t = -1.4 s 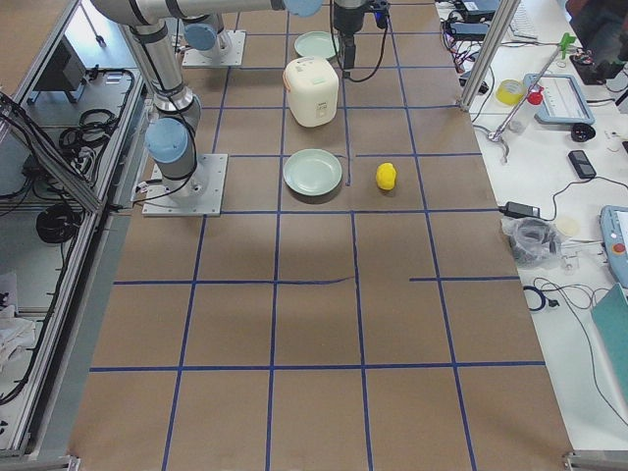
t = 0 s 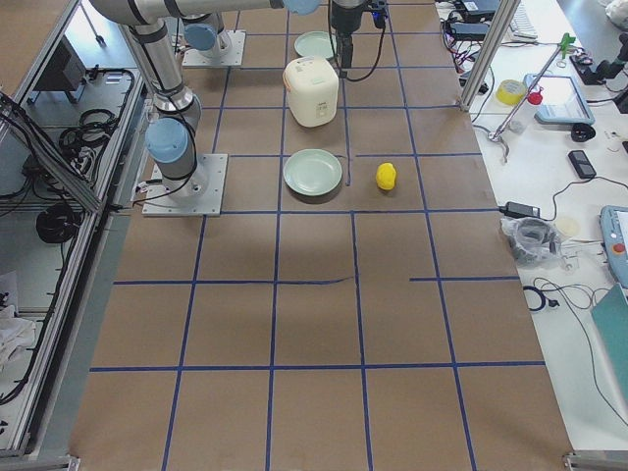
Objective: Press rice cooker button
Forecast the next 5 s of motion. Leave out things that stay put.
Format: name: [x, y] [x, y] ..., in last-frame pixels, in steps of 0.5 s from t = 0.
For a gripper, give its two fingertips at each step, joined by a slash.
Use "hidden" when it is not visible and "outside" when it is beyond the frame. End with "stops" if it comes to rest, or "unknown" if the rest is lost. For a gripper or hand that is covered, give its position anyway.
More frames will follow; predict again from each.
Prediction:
black robot gripper: [345, 70]/[345, 67] [345, 69]/[345, 67] [343, 67]/[343, 65] [339, 62]/[339, 60] [333, 65]/[334, 63] [327, 67]/[328, 66] [322, 70]/[324, 70] [320, 75]/[322, 75] stops

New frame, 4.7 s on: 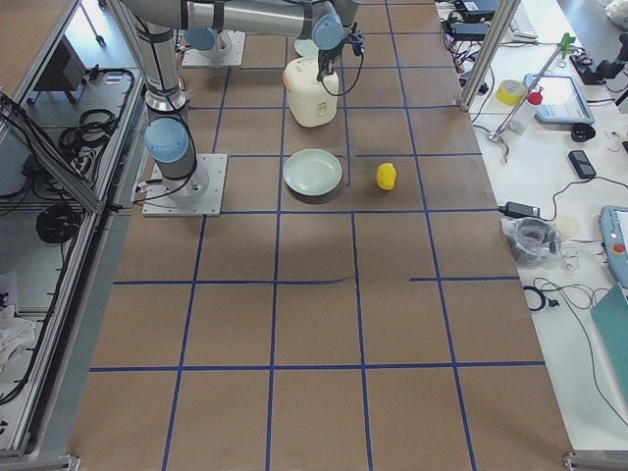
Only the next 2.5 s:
cream rice cooker lid: [310, 74] [310, 70] [310, 66] [308, 58] [305, 49] [303, 40]
black robot gripper: [319, 80]/[321, 80] [321, 73]/[323, 73] [324, 65]/[326, 65] [331, 65]/[333, 65] [340, 69]/[341, 69] [348, 73]/[350, 72]

